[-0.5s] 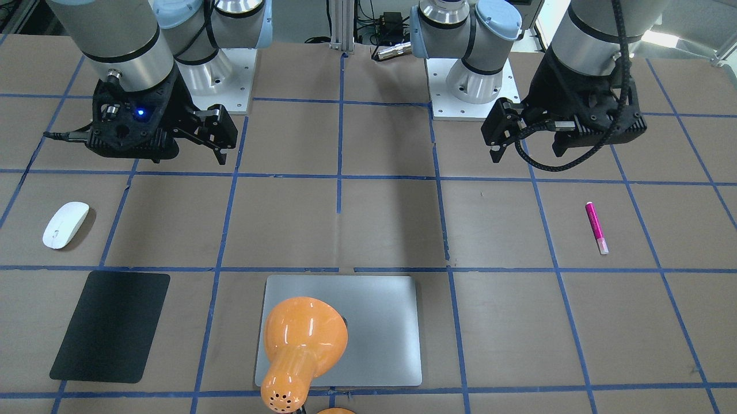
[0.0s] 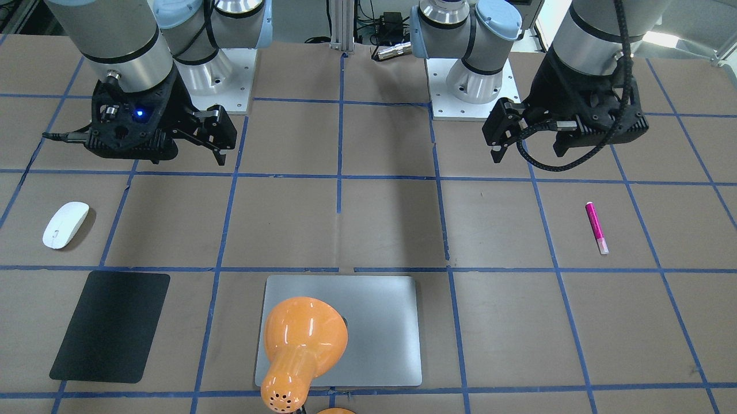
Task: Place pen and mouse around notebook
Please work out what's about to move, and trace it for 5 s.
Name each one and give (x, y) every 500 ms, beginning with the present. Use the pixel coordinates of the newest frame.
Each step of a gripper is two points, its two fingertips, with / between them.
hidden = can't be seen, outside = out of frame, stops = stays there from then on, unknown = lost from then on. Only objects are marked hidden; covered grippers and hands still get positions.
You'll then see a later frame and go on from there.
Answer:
white computer mouse: (66, 224) (66, 224) (66, 224) (66, 224) (66, 224) (65, 225) (64, 225) (62, 225) (72, 256) (83, 289) (94, 317)
pink pen: (597, 228) (597, 228) (597, 228) (597, 228) (597, 228) (597, 228) (597, 228) (597, 228) (547, 229) (493, 230) (436, 229)
robot's left gripper: (554, 153)/(497, 159) (576, 153)/(522, 162) (640, 181)/(594, 187) (641, 226)/(601, 226) (618, 228)/(583, 225) (607, 230)/(584, 228) (604, 232)/(583, 230) (598, 231)/(592, 230) (595, 228)/(589, 228) (541, 239)/(536, 244) (440, 229)/(436, 235)
robot's right gripper: (221, 161)/(162, 159) (208, 164)/(149, 163) (146, 179)/(90, 179) (79, 202)/(31, 202) (76, 218)/(32, 217) (83, 221)/(42, 220) (87, 222)/(46, 220) (80, 226)/(50, 224) (53, 237)/(24, 234) (84, 278)/(51, 276) (113, 319)/(80, 317)

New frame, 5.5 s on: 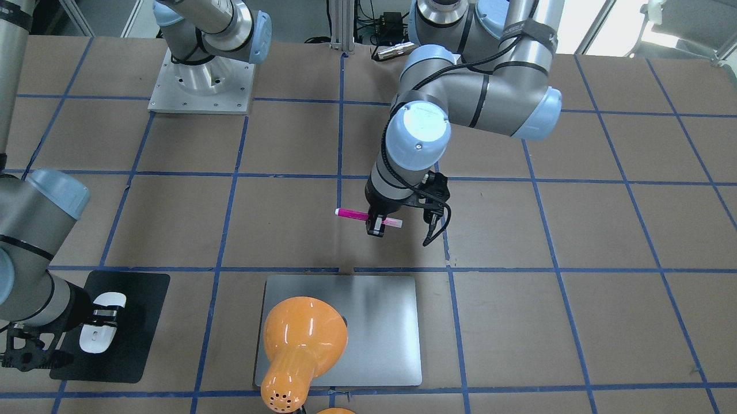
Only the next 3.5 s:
pink pen: (368, 217) (340, 217) (331, 214) stops
robot's left gripper: (374, 216)/(372, 223) (337, 217)/(336, 224) (336, 212)/(336, 219) (340, 204)/(337, 225) (376, 176)/(349, 206) (466, 135)/(420, 149) (527, 133)/(474, 137) (534, 142)/(480, 145)
robot's right gripper: (121, 322)/(90, 321) (128, 320)/(81, 318) (113, 311)/(61, 307) (133, 251)/(74, 248) (198, 175)/(135, 173) (208, 170)/(145, 168) stops

